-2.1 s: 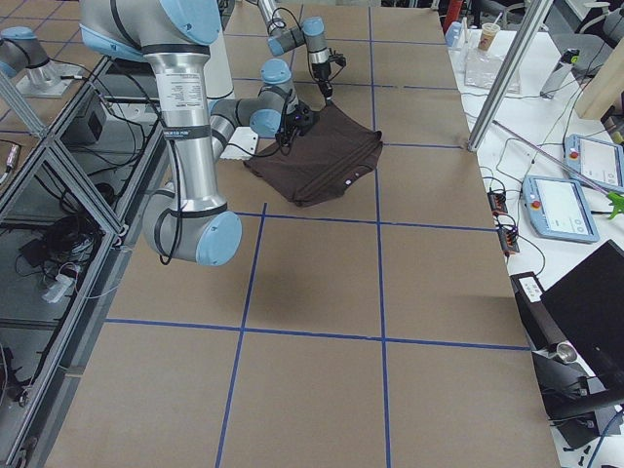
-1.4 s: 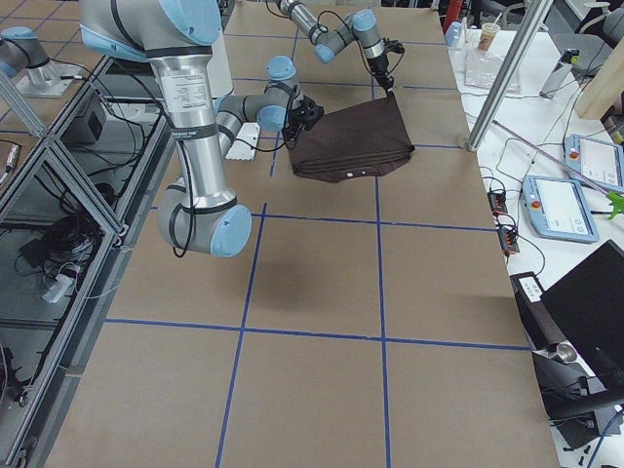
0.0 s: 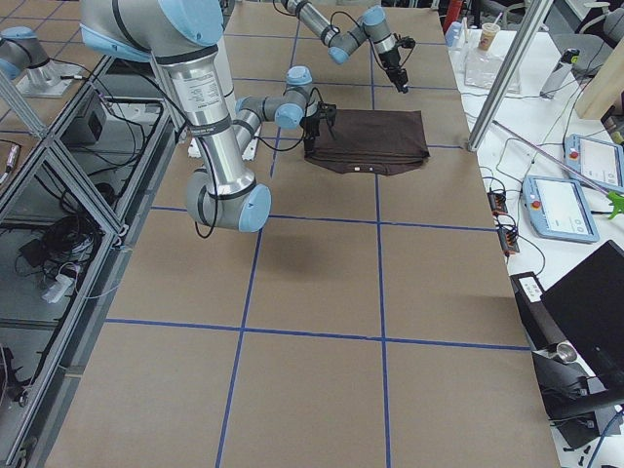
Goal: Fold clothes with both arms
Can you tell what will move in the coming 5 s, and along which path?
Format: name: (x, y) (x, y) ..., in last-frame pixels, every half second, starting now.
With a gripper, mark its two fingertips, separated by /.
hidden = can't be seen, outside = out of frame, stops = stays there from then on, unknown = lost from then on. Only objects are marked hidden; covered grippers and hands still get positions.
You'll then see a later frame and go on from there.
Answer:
robot's right gripper: (317, 137)/(313, 154) (316, 140)/(317, 155) (312, 147)/(315, 160) (310, 160)/(315, 174) (305, 161)/(308, 176) (313, 148)/(305, 163) (316, 151)/(307, 158) (315, 154)/(308, 159) (314, 156)/(307, 162) (314, 153)/(306, 160) (316, 150)/(305, 159)

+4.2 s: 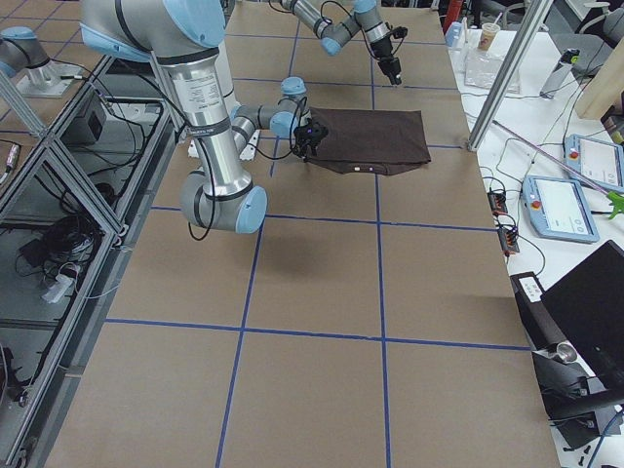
robot's left gripper: (395, 84)/(400, 84) (395, 84)/(400, 84) (394, 85)/(399, 85) (394, 85)/(399, 85) (394, 85)/(399, 85) (394, 85)/(399, 85) (366, 91)/(371, 91) (319, 102)/(324, 104) (306, 110)/(311, 113) stops
robot's right gripper: (314, 155)/(306, 161) (315, 151)/(305, 159) (316, 150)/(305, 159) (317, 152)/(307, 160) (314, 154)/(306, 160) (310, 155)/(309, 155) (311, 149)/(310, 150) stops

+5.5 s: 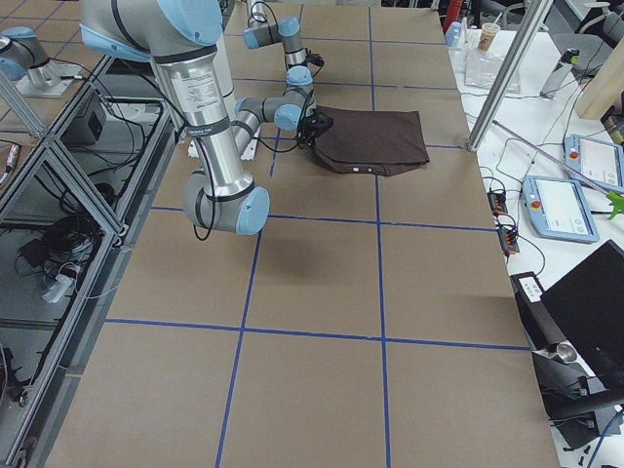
dark brown shirt: (368, 140) (362, 139) (356, 138) (350, 137) (352, 139) (355, 141) stops
robot's left gripper: (308, 107)/(308, 107) (294, 90)/(294, 90) (296, 85)/(296, 85) (326, 86)/(326, 87) (358, 92)/(358, 92) (388, 93)/(391, 96) (382, 77)/(387, 83) (378, 48)/(376, 56) (377, 6)/(373, 13) outside/(372, 6) (373, 1)/(370, 9)
robot's right gripper: (313, 147)/(312, 148) (300, 137)/(299, 138) (315, 127)/(314, 128) (346, 127)/(345, 128) (369, 134)/(367, 135) (402, 137)/(395, 145) (416, 144)/(401, 162) (411, 204)/(403, 227) (389, 266)/(386, 295) (372, 294)/(372, 326) (369, 278)/(369, 309)

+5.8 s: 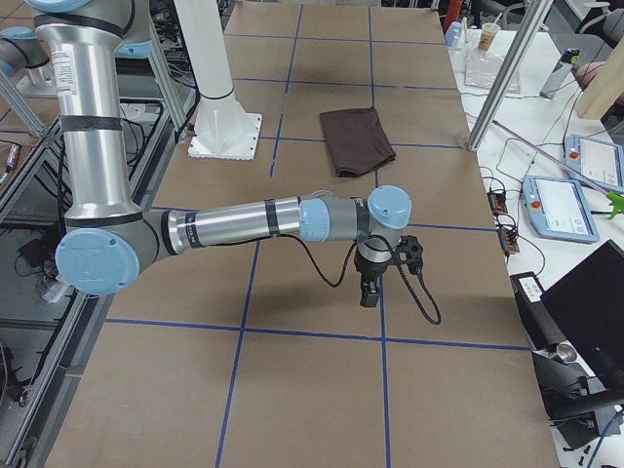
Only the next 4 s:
robot's right gripper: (361, 272)/(365, 303) (363, 271)/(367, 303) (366, 272)/(371, 303) (362, 276)/(366, 307) (354, 284)/(356, 316) stops

